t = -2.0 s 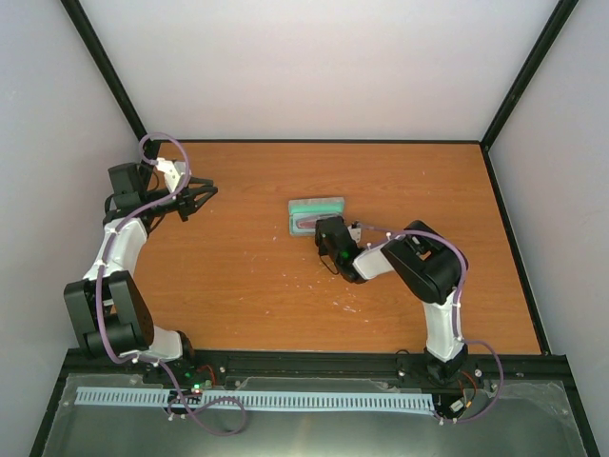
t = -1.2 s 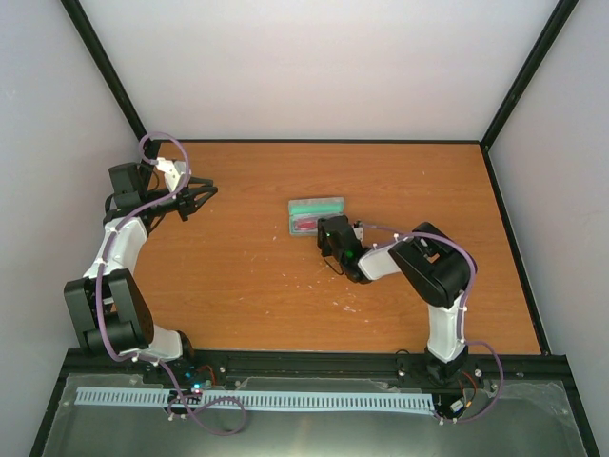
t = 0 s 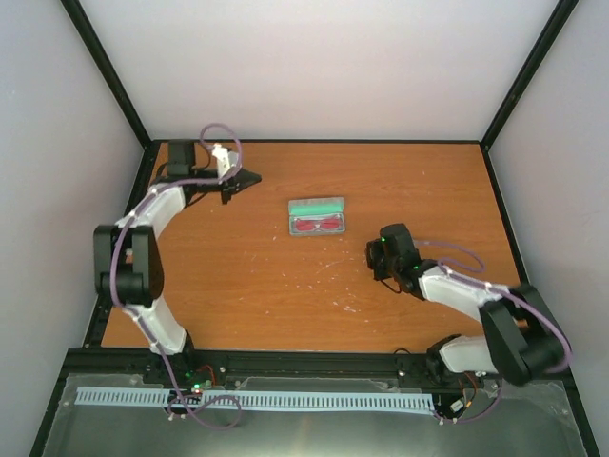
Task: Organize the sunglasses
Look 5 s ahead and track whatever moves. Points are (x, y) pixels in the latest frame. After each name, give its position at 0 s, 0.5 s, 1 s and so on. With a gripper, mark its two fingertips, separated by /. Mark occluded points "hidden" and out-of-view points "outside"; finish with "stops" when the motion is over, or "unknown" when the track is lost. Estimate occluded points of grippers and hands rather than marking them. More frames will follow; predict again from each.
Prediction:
gray glasses case with green lining: (316, 217) (316, 217) (316, 217) (317, 218) (320, 220) (324, 224) stops
pink sunglasses: (317, 225) (317, 225) (317, 225) (319, 225) (323, 226) (327, 228) stops
robot's left gripper: (259, 178)/(259, 178) (273, 178)/(273, 178) (296, 194)/(296, 195) (302, 200)/(302, 201) (308, 214)/(309, 215) (314, 214)/(314, 214) (312, 216)/(312, 216) (315, 212)/(315, 212) (321, 214)/(321, 215) (325, 212)/(325, 212) (302, 197)/(302, 198)
robot's right gripper: (368, 249)/(368, 250) (340, 246)/(340, 247) (334, 242)/(334, 242) (332, 236)/(332, 237) (342, 226)/(343, 227) (340, 221)/(340, 221) (340, 221)/(340, 222) stops

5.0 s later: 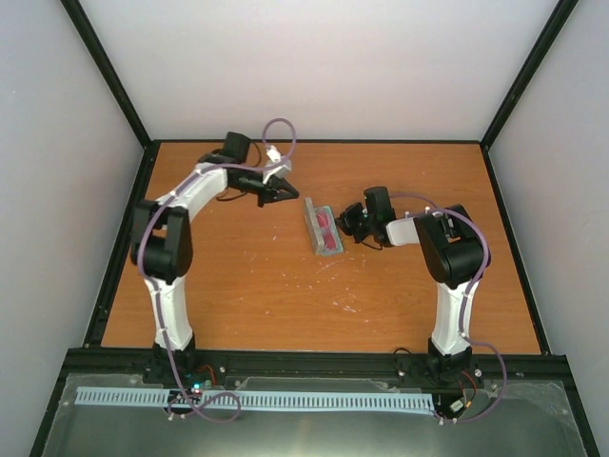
gray glasses case with green lining: (324, 228) (324, 228) (324, 228) (323, 228) (323, 228) (323, 228) (324, 228) (327, 230) (327, 232) (325, 234) (313, 236)
robot's left gripper: (299, 197)/(299, 197) (299, 218)/(299, 218) (313, 216)/(313, 216) (319, 215)/(319, 215) (295, 217)/(295, 217) (306, 223)/(306, 223) (313, 222)/(313, 222) (320, 223)/(320, 223) (322, 228)/(322, 228) (300, 201)/(300, 201) (288, 214)/(289, 215)
robot's right gripper: (335, 221)/(335, 222) (335, 221)/(335, 222) (335, 221)/(335, 222) (334, 222)/(335, 222) (332, 221)/(333, 221) (332, 221)/(333, 222) (333, 221)/(333, 222) (333, 221)/(333, 221) (333, 225)/(333, 225) (338, 235)/(338, 235) (322, 249)/(322, 250)

